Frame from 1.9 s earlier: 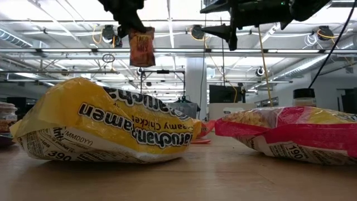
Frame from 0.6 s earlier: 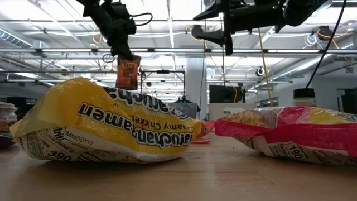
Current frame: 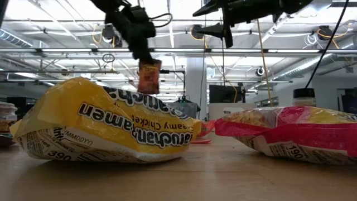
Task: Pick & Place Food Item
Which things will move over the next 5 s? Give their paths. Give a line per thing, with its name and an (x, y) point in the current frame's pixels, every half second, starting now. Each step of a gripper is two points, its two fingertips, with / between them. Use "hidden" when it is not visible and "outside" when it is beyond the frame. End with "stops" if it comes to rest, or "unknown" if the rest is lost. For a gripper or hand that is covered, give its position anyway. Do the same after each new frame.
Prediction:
orange taco seasoning packet: (149, 77) (173, 75) (178, 86) (180, 92) (181, 98) (182, 104) (182, 107) (182, 109) stops
robot's left gripper: (157, 62)/(157, 62) (177, 64)/(177, 64) (183, 74)/(183, 74) (183, 81)/(183, 81) (184, 86)/(184, 86) (187, 93)/(187, 93) (186, 97)/(186, 97) (186, 97)/(186, 96) (186, 96)/(187, 95) (182, 85)/(186, 83) (174, 28)/(176, 21)
robot's right gripper: (193, 22)/(197, 36) (210, 23)/(213, 36) (210, 27)/(214, 39) (211, 28)/(215, 40) (211, 28)/(215, 40) (211, 29)/(215, 41) (212, 30)/(216, 42) (212, 31)/(216, 43) (212, 31)/(216, 43) (212, 31)/(216, 42) (208, 13)/(211, 25)

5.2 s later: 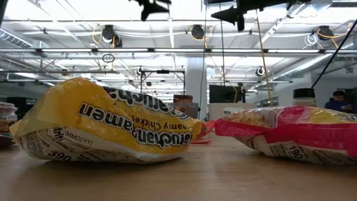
robot's left gripper: (169, 7)/outside outside outside outside (101, 26)/(101, 15) (77, 67)/(78, 60) (79, 88)/(81, 87) (89, 106)/(94, 108) (95, 116)/(100, 119) (92, 123)/(96, 127) (90, 124)/(94, 128)
robot's right gripper: (207, 6)/(210, 18) (207, 4)/(210, 17) (207, 14)/(210, 27) (206, 20)/(209, 34) (204, 24)/(208, 37) (201, 31)/(205, 44) stops

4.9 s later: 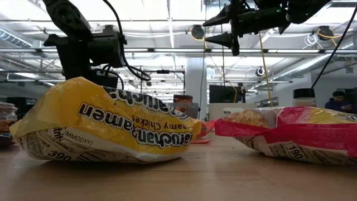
robot's left gripper: (90, 124)/(94, 128) (90, 126)/(92, 128) (91, 131)/(91, 131) (90, 104)/(90, 104) (85, 70)/(89, 67) (84, 86)/(87, 87) (95, 87)/(98, 90) (98, 101)/(102, 106) (96, 114)/(97, 121) (94, 117)/(96, 123) (89, 124)/(89, 124)
robot's right gripper: (202, 30)/(205, 44) (202, 30)/(205, 44) (202, 30)/(205, 44) (202, 30)/(205, 43) (202, 28)/(204, 41) (203, 27)/(204, 41) (206, 33)/(209, 45) (207, 38)/(210, 50) stops

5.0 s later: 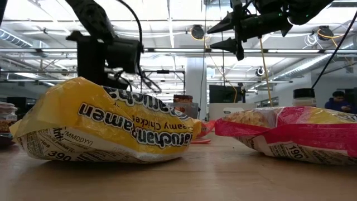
robot's left gripper: (89, 124)/(89, 124) (77, 82)/(77, 83) (74, 101)/(75, 101) (78, 111)/(78, 111) (76, 120)/(76, 120) (67, 110)/(68, 110) (89, 69)/(91, 67) (102, 57)/(110, 41) (87, 71)/(100, 56) (63, 79)/(77, 66) (49, 105)/(66, 97)

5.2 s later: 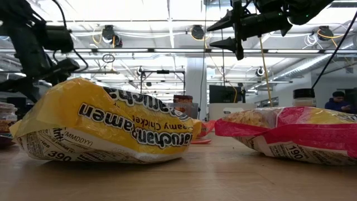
yellow and blue ramen packet: hidden hidden hidden hidden hidden hidden hidden hidden hidden (148, 42) (157, 42)
robot's left gripper: (45, 111)/(63, 104) (56, 119)/(73, 112) (55, 123)/(71, 115) (59, 121)/(71, 115) (64, 118)/(67, 116) (67, 116)/(68, 116) (85, 95)/(85, 95) (104, 57)/(105, 57) (115, 29)/(115, 29) (137, 21)/(137, 21) (161, 19)/(162, 19)
robot's right gripper: (207, 35)/(209, 48) (207, 34)/(209, 48) (207, 34)/(209, 48) (207, 34)/(209, 48) (207, 34)/(209, 48) (207, 34)/(209, 48) (207, 34)/(209, 48) (207, 34)/(209, 48) (205, 31)/(207, 45) (192, 20)/(189, 39) (181, 19)/(181, 39)

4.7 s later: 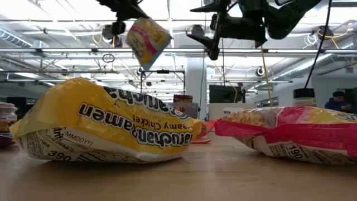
yellow and blue ramen packet: (148, 42) (163, 41) (176, 41) (178, 40) (179, 39) (179, 40) (180, 40) (180, 39) (182, 31) (188, 16) (196, 1)
robot's left gripper: (149, 19)/(149, 18) (167, 21)/(167, 21) (176, 17)/(176, 17) (177, 16)/(177, 16) (178, 15)/(178, 15) (177, 15)/(177, 15) (177, 17)/(177, 16) (178, 16)/(178, 15) (183, 3)/outside outside outside
robot's right gripper: (188, 14)/(185, 37) (179, 15)/(180, 33) (179, 19)/(181, 35) (176, 22)/(177, 35) (172, 19)/(173, 29) (172, 21)/(172, 27) (173, 26)/(173, 26) (173, 26)/(173, 26) (175, 17)/(175, 17) outside outside

